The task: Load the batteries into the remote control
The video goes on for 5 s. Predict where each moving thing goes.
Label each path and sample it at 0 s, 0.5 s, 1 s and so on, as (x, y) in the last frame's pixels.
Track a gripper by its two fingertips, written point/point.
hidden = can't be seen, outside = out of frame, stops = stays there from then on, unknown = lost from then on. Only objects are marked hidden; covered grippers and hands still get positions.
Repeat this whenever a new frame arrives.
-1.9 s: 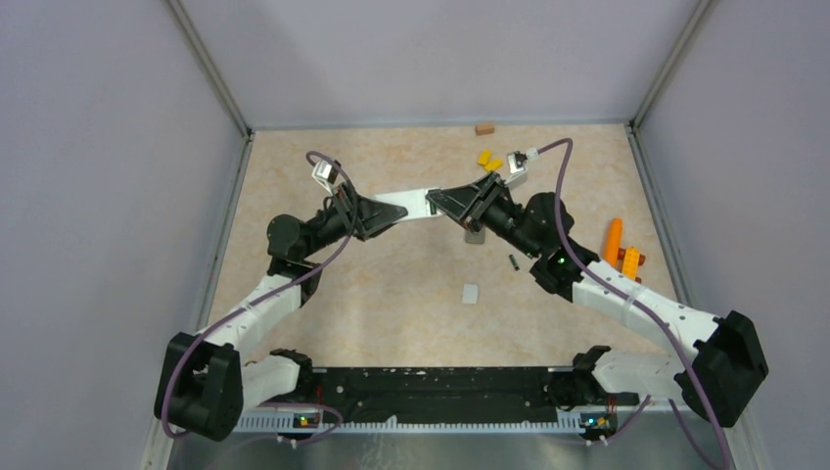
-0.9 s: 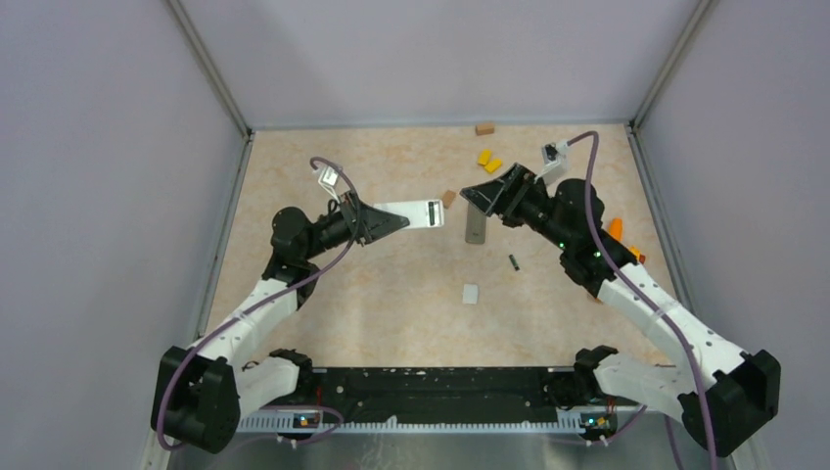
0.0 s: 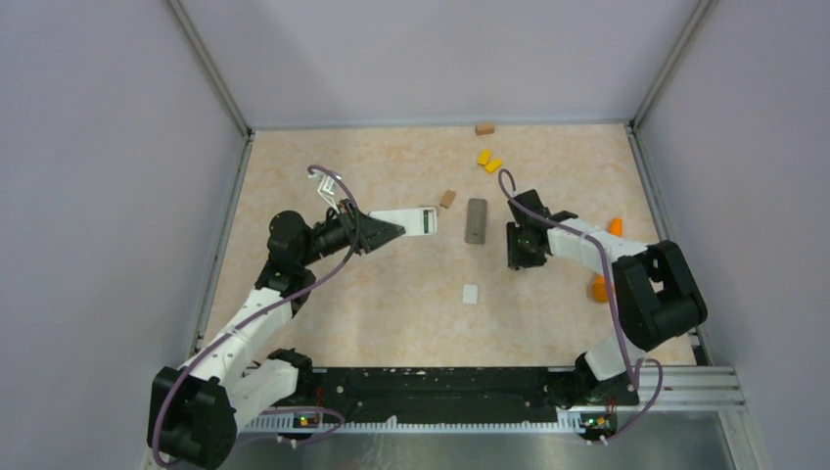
white remote control: (403, 222) (403, 222) (402, 219) (405, 218) (408, 219) (408, 223) (410, 226) (410, 227) (415, 237) (417, 250) (414, 265)
green and black battery: (425, 222) (425, 222) (424, 218) (427, 218) (429, 219) (429, 222) (431, 224) (431, 226) (436, 242) (437, 259) (434, 276)
green and black battery: (514, 262) (514, 262) (487, 224) (464, 213) (447, 215) (439, 224) (436, 225) (434, 226) (439, 243) (441, 260) (438, 278)
robot's left gripper: (401, 226)/(403, 227) (402, 227)/(403, 228) (400, 223)/(402, 224) (403, 222)/(405, 222) (405, 225)/(406, 223) (406, 227)/(408, 225) (407, 229)/(409, 228) (407, 231)/(409, 229) (412, 239)/(413, 236) (413, 257)/(414, 255) (411, 273)/(412, 271)
robot's right gripper: (513, 265)/(524, 265) (515, 262)/(516, 262) (489, 218)/(490, 218) (451, 249)/(451, 248) (450, 220)/(450, 220) (440, 232)/(441, 232) (435, 228)/(438, 228) (432, 229)/(441, 230) (432, 219)/(457, 216) (430, 259)/(445, 233) (435, 286)/(445, 261)

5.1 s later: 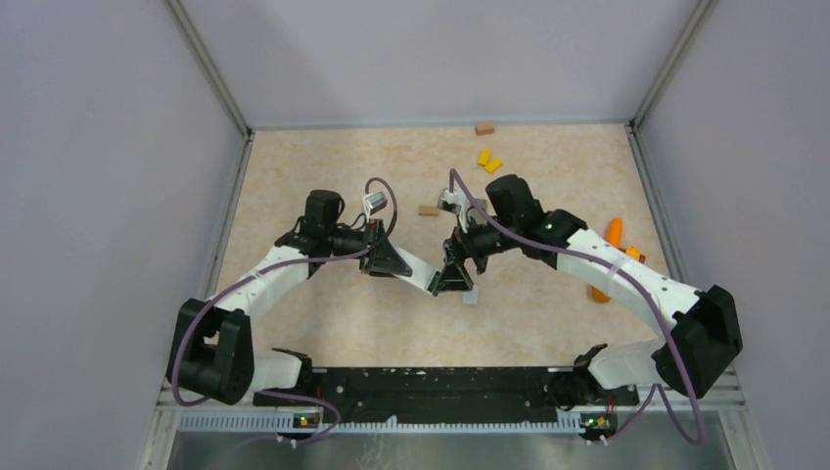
white remote control: (414, 269) (414, 269) (414, 269) (414, 269) (414, 269) (414, 269) (414, 270) (414, 271) (414, 271) (414, 270) (405, 251)
green and black battery: (433, 280) (433, 280) (433, 280) (433, 280) (433, 280) (433, 280) (433, 282) (433, 283) (432, 283) (432, 280) (424, 254)
green and black battery: (437, 283) (437, 283) (437, 283) (437, 283) (437, 283) (437, 283) (437, 284) (437, 286) (436, 286) (436, 283) (429, 256)
robot's left gripper: (411, 273)/(412, 271) (411, 274)/(412, 272) (412, 272)/(413, 270) (411, 272)/(413, 270) (411, 273)/(412, 271) (411, 273)/(412, 271) (411, 273)/(412, 271) (411, 274)/(412, 272) (410, 275)/(411, 273) (408, 271)/(409, 270) (399, 252)/(402, 253)
robot's right gripper: (434, 288)/(443, 262) (431, 293)/(440, 269) (432, 290)/(439, 272) (433, 288)/(438, 274) (432, 293)/(440, 269) (433, 290)/(439, 268) (432, 289)/(438, 272) (432, 289)/(439, 271) (435, 282)/(437, 276) (436, 271)/(448, 252) (460, 244)/(478, 242)

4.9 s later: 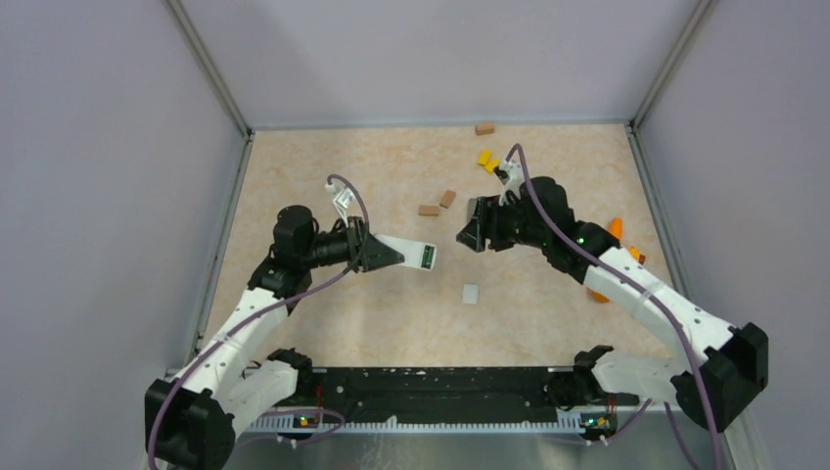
white remote control: (406, 252) (396, 244) (388, 242) (387, 242) (386, 243) (394, 250) (414, 264) stops
green and black battery: (425, 256) (415, 245) (407, 243) (406, 245) (406, 246) (413, 256) (432, 272) (434, 275) hidden hidden hidden
green and black battery: (431, 257) (420, 247) (411, 244) (410, 245) (410, 247) (417, 257) (436, 273) (438, 276) hidden hidden hidden
robot's left gripper: (401, 255)/(403, 256) (392, 248)/(396, 248) (385, 245)/(388, 244) (383, 246)/(386, 245) (382, 247)/(385, 245) (385, 251)/(388, 249) (410, 269)/(413, 267) stops
robot's right gripper: (459, 236)/(477, 232) (462, 288)/(480, 275) (468, 302)/(476, 280) (470, 305)/(475, 282) (469, 299)/(473, 279) (469, 295)/(472, 278) (453, 288)/(456, 269) (450, 287)/(452, 268) (444, 286)/(446, 267) stops

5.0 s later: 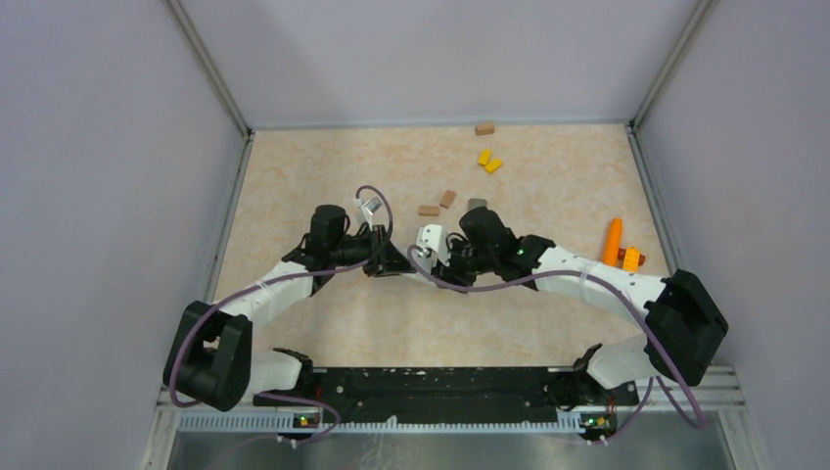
white remote control: (416, 266) (416, 266) (416, 268) (418, 270) (418, 269) (417, 266) (417, 264) (417, 262) (416, 251) (416, 243) (415, 239)
small white battery cover: hidden hidden (437, 278) (438, 279) (438, 279) (437, 276) (437, 274) (437, 271) (437, 257) (438, 249) (437, 244)
robot's left gripper: (413, 270)/(416, 268) (414, 269)/(416, 268) (415, 270)/(417, 268) (416, 276)/(419, 275) (419, 276)/(421, 274) (417, 271)/(419, 269) (414, 269)/(415, 267) (411, 264)/(412, 262) (410, 254)/(411, 252) (410, 245)/(410, 242) (410, 244)/(409, 241)
robot's right gripper: (438, 283)/(441, 264) (437, 282)/(440, 264) (434, 281)/(438, 263) (436, 286)/(439, 268) (437, 289)/(440, 268) (428, 289)/(433, 256) (422, 284)/(430, 246) (420, 246)/(445, 218) (433, 242)/(454, 245) (436, 243)/(443, 246) (439, 240)/(441, 241)

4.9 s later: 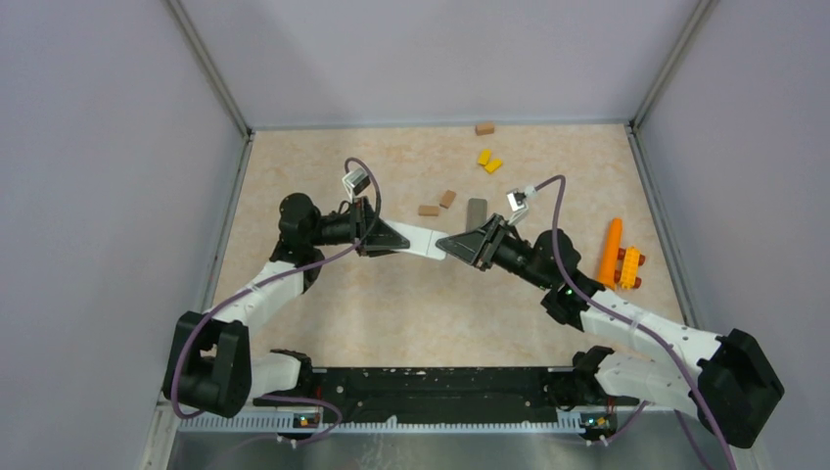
white remote control: (415, 240) (414, 233) (416, 240) (413, 248) (414, 243) (417, 236) (415, 219) (414, 224) (412, 221) (419, 231) (418, 244)
small white battery cover: (437, 245) (436, 237) (437, 229) (435, 237) (436, 237) (439, 234) (442, 223) (440, 227) (438, 222) (443, 237) (440, 255)
robot's left gripper: (410, 244)/(409, 241) (409, 238)/(408, 236) (422, 255)/(422, 254) (418, 260)/(418, 259) (410, 272)/(410, 273) (414, 242)/(415, 243) (413, 227)/(413, 226) (409, 226)/(409, 223) (410, 224)/(410, 223) (415, 224)/(415, 223) (413, 242)/(412, 241)
robot's right gripper: (439, 240)/(441, 241) (433, 234)/(435, 234) (428, 223)/(431, 223) (436, 240)/(448, 234) (428, 246)/(430, 241) (432, 235)/(433, 233) (440, 216)/(441, 215) (437, 219)/(438, 219) (433, 221)/(434, 221) (428, 216)/(430, 217) (437, 238)/(443, 225)

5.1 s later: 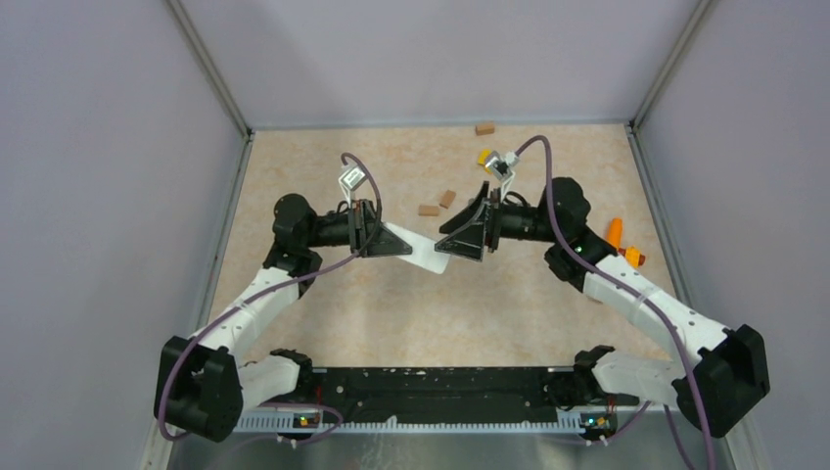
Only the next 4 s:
white remote control: (416, 248) (412, 258) (407, 253) (463, 202) hidden hidden (538, 231) stops
robot's left gripper: (412, 247)/(411, 247) (410, 257)/(409, 258) (408, 253)/(407, 256) (365, 227)/(388, 227) (345, 231)/(375, 228) (344, 234)/(374, 231) (324, 235)/(358, 230) (275, 231)/(315, 223) (241, 237)/(284, 228)
robot's right gripper: (435, 243)/(439, 229) (428, 268)/(429, 254) (418, 262)/(418, 259) (469, 214)/(474, 213) (547, 231)/(552, 230) (538, 241)/(549, 238) (513, 229)/(544, 227) (603, 203)/(649, 219) (679, 213)/(729, 240)

